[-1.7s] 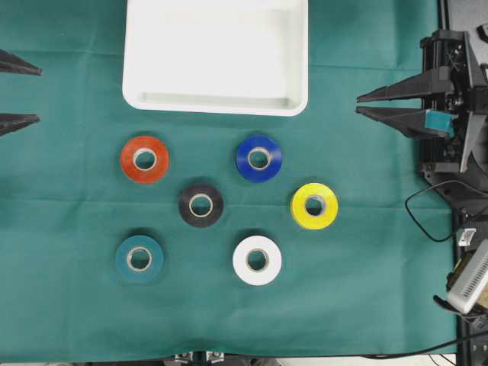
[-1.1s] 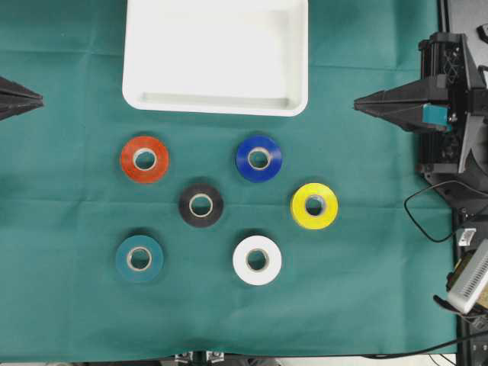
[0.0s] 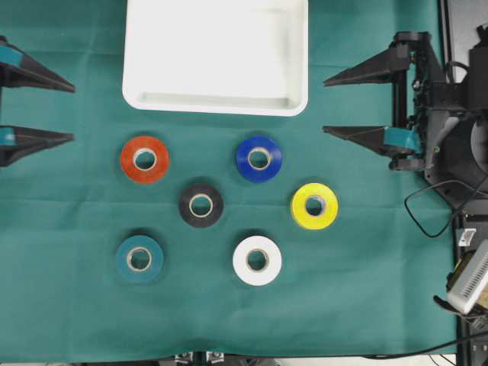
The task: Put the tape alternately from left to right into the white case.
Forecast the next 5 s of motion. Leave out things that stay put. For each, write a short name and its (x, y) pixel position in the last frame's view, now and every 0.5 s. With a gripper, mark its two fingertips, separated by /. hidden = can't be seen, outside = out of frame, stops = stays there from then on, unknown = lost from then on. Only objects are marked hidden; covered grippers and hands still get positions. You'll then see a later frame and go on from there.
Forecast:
robot's left gripper: (73, 85)/(70, 140) (102, 94)/(102, 145) (120, 104)/(122, 152) (122, 105)/(123, 153) (122, 105)/(123, 153) (122, 105)/(123, 153) (122, 105)/(123, 153) (121, 105)/(123, 153) (121, 105)/(123, 153) (121, 101)/(123, 148) (120, 101)/(123, 148)
robot's right gripper: (330, 134)/(329, 78) (308, 138)/(309, 86) (286, 143)/(290, 94) (278, 146)/(282, 99) (282, 157)/(285, 111) (288, 176)/(291, 132) (294, 186)/(297, 146) (295, 187)/(298, 146) (314, 193)/(320, 155) (319, 198)/(327, 161) (310, 205)/(319, 168)

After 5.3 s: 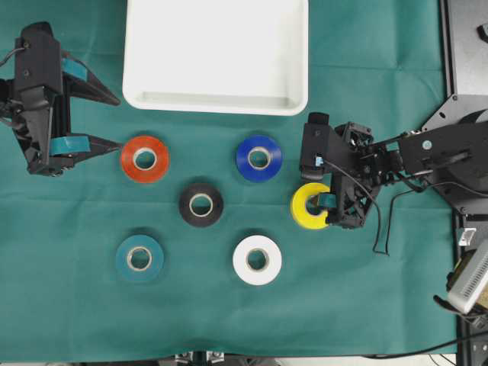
yellow tape roll: (314, 206) (313, 206) (309, 203) (305, 202) (299, 198) (281, 170) (257, 126) (234, 92) (223, 75) (219, 75) (215, 76)
robot's right gripper: (309, 207)/(319, 170) (308, 207)/(319, 172) (308, 196)/(311, 183) (304, 196)/(308, 183) (299, 194)/(302, 180) (282, 163)/(285, 149) (255, 112)/(260, 98) (233, 74)/(239, 61) (222, 63)/(228, 50) (218, 62)/(224, 49) (210, 73)/(227, 35)

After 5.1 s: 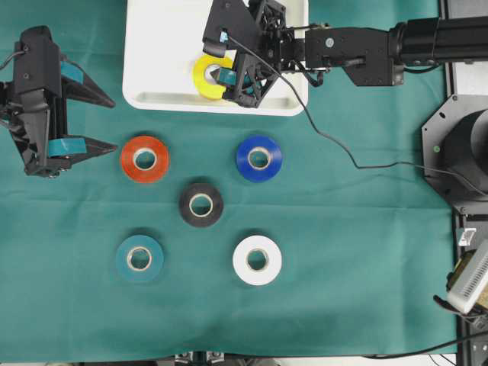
robot's left gripper: (114, 104)/(117, 150) (114, 104)/(117, 150) (114, 104)/(117, 150) (113, 105)/(115, 151) (113, 105)/(115, 151) (114, 110)/(115, 156) (127, 127)/(126, 172) (135, 143)/(135, 187) (137, 144)/(137, 189) (133, 174)/(128, 219) (133, 197)/(124, 242)
robot's right gripper: (209, 74)/(226, 36) (209, 81)/(224, 42) (213, 101)/(225, 59) (223, 124)/(229, 79) (226, 136)/(231, 90) (237, 173)/(236, 126) (246, 191)/(242, 144) stops

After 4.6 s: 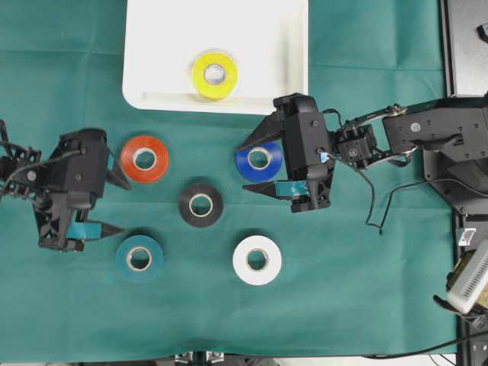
teal tape roll: (140, 259) (140, 259) (140, 259) (140, 259) (140, 259) (140, 257) (140, 256) (145, 246) (154, 222) (162, 155) (160, 103)
robot's left gripper: (131, 185)/(123, 230) (136, 199)/(127, 244) (143, 212)/(133, 256) (148, 214)/(139, 257) (151, 216)/(142, 257) (151, 228)/(147, 247) (148, 236)/(147, 239) (151, 241)/(150, 245) (162, 206)/(161, 210) (170, 139)/(170, 143) (165, 81)/(165, 85)

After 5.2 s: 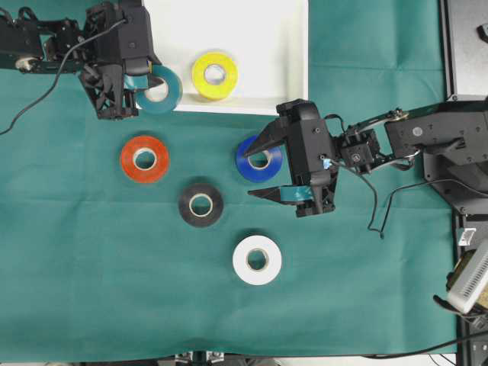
teal tape roll: (158, 89) (161, 78) (169, 61) (174, 53) stops
robot's left gripper: (162, 72)/(162, 76) (166, 60)/(166, 63) (165, 40)/(168, 75) (157, 42)/(160, 82) (159, 56)/(160, 96) (159, 107)/(156, 148) (153, 132)/(148, 172) (153, 132)/(148, 172) (149, 133)/(144, 172) stops
robot's right gripper: (252, 197)/(247, 152) (252, 198)/(247, 152) (252, 198)/(247, 152) (252, 198)/(247, 152) (252, 198)/(247, 152) (252, 198)/(247, 152) (252, 198)/(247, 152) (237, 201)/(232, 156) (216, 198)/(216, 155) (203, 199)/(207, 158) (200, 199)/(206, 159)

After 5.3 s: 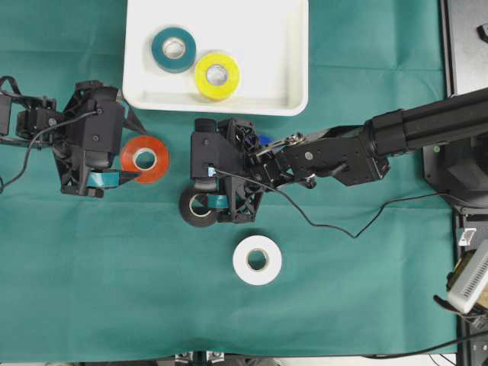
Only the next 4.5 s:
black tape roll: (201, 205) (201, 200) (203, 196) (209, 191) (216, 176) (243, 120) (263, 87) (268, 77) (267, 75) (267, 70)
robot's right gripper: (197, 198)/(203, 158) (200, 185)/(202, 169) (202, 184)/(204, 171) (206, 182)/(207, 168) (212, 169)/(214, 155) (242, 112)/(247, 98) (266, 72)/(272, 59) (272, 71)/(278, 58) (267, 84)/(286, 45) (263, 86)/(280, 46)

